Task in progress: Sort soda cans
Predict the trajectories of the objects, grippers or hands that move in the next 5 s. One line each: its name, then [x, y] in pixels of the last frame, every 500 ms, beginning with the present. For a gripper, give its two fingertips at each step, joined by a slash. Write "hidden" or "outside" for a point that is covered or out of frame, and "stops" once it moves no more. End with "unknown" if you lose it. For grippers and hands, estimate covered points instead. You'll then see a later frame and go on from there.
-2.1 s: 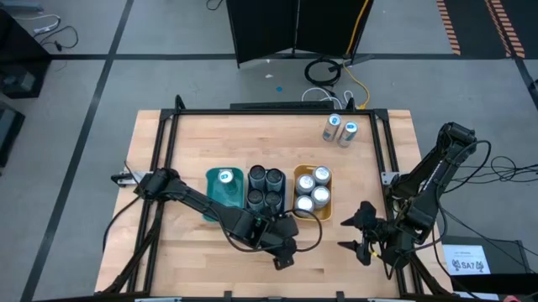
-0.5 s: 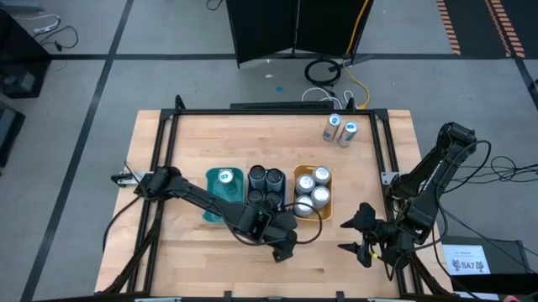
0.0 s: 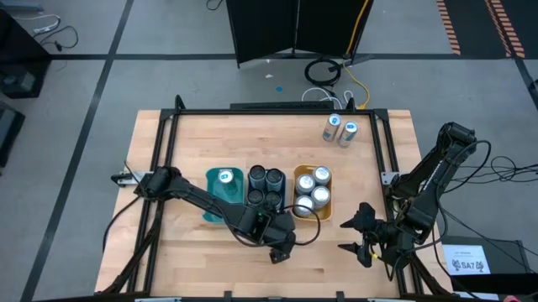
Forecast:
slim silver and blue can: hidden hidden hidden hidden [246, 220] [221, 190] [216, 183] [217, 179] stops
robot's left gripper: [278, 221]/[286, 243] [277, 225]/[283, 242] [281, 227]/[287, 243] [281, 226]/[287, 241] [239, 213]/[248, 227] [212, 185]/[223, 197] [206, 181]/[217, 189] [210, 172]/[220, 181] [210, 171]/[220, 180] [208, 170]/[222, 182] [210, 171]/[220, 186]
robot's right gripper: [338, 245]/[341, 227] [338, 245]/[341, 227] [339, 245]/[341, 227] [339, 245]/[341, 227] [339, 246]/[340, 226] [335, 240]/[338, 223] [327, 230]/[334, 215] [321, 226]/[328, 212] [318, 221]/[326, 208] [316, 221]/[323, 209] [310, 205]/[318, 194]

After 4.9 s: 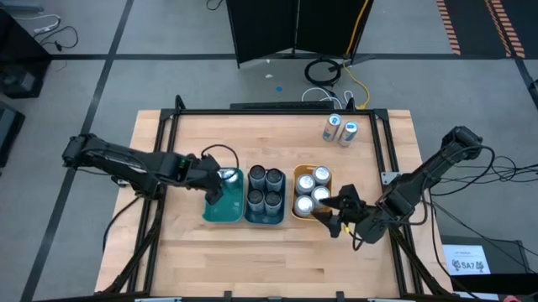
slim silver and blue can: [347, 134] [347, 134] [347, 134] [347, 134] [347, 134] [347, 134] [347, 134] [347, 133] [347, 133] [351, 133] [359, 142]
robot's left gripper: [209, 173]/[220, 187] [210, 163]/[221, 179] [214, 153]/[226, 169] [216, 147]/[229, 161] stops
robot's right gripper: [311, 212]/[319, 201] [313, 163]/[325, 157] [330, 136]/[342, 131] [342, 124]/[355, 117] [346, 124]/[358, 116] [347, 129]/[358, 121] [347, 125]/[359, 117] [344, 130]/[355, 122] [346, 132]/[357, 123] [349, 132]/[358, 126] [361, 136]/[372, 131]

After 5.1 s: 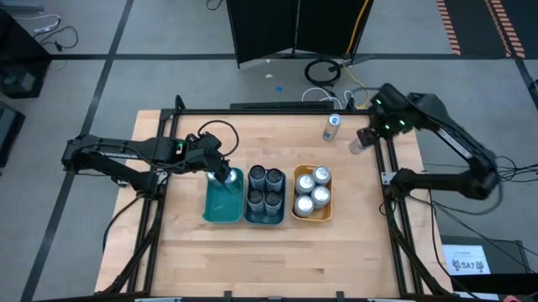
slim silver and blue can: [361, 144] [347, 149] [308, 179] [311, 226] [302, 227] hidden hidden hidden hidden hidden [291, 239]
robot's right gripper: [364, 140]/[375, 137] [355, 149]/[363, 148] [320, 178]/[324, 171] [321, 225]/[323, 214] [307, 231]/[312, 218] [293, 236]/[300, 224] [289, 238]/[298, 227] [290, 241]/[299, 230] [289, 244]/[301, 230] [296, 242]/[308, 228] [318, 242]/[330, 226]

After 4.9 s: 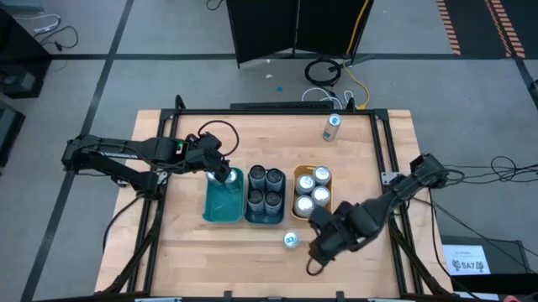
robot's left gripper: [215, 148]/[229, 160] [223, 146]/[237, 158] [254, 162]/[263, 179] [280, 178]/[286, 200] [301, 201]/[305, 225] [301, 224]/[305, 248] [295, 226]/[298, 249] [292, 228]/[295, 250] [291, 229]/[295, 250] [291, 228]/[295, 248] [294, 229]/[298, 245]
robot's right gripper: [318, 243]/[330, 227] [330, 247]/[339, 231] [345, 231]/[353, 216] [355, 216]/[357, 200] stops

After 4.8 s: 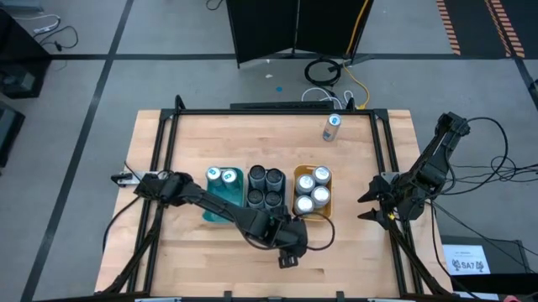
slim silver and blue can: hidden hidden [270, 181] [255, 181] [244, 184] [236, 189] [233, 192] [234, 190] hidden hidden hidden
robot's left gripper: [292, 228]/[295, 245] [297, 223]/[302, 239] [275, 189]/[285, 203] [244, 168]/[257, 180] [241, 175]/[254, 185] [228, 180]/[241, 189] [224, 185]/[238, 191] [225, 182]/[239, 186] [228, 179]/[242, 183] [226, 181]/[242, 185] [214, 168]/[231, 175]
robot's right gripper: [358, 217]/[358, 202] [358, 217]/[358, 202] [358, 216]/[358, 201] [358, 216]/[358, 202] [358, 216]/[358, 202] [358, 216]/[358, 202] [355, 212]/[356, 198] [355, 212]/[356, 199] [354, 212]/[357, 199] [354, 211]/[356, 198] [349, 199]/[352, 190]

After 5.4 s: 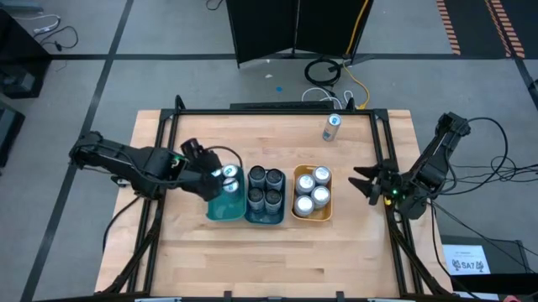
slim silver and blue can: [331, 128] [331, 128] [331, 128] [331, 128] [331, 128] [331, 128] [331, 128] [332, 128] [336, 129] [336, 126] [326, 117]
robot's left gripper: [213, 156]/[222, 173] [233, 157]/[240, 175] [242, 145]/[250, 161] [241, 133]/[249, 148] [238, 135]/[248, 148] [238, 134]/[248, 148] [238, 134]/[248, 148] [238, 134]/[248, 148] [238, 135]/[248, 148] [238, 135]/[248, 148] [230, 141]/[239, 154]
robot's right gripper: [349, 179]/[354, 169] [344, 161]/[353, 152] [334, 143]/[345, 136] [325, 113]/[336, 106] [328, 110]/[340, 103] [327, 111]/[340, 104] [324, 110]/[341, 102] [327, 118]/[343, 110] [329, 126]/[344, 119] [335, 123]/[344, 119] [323, 112]/[331, 107]

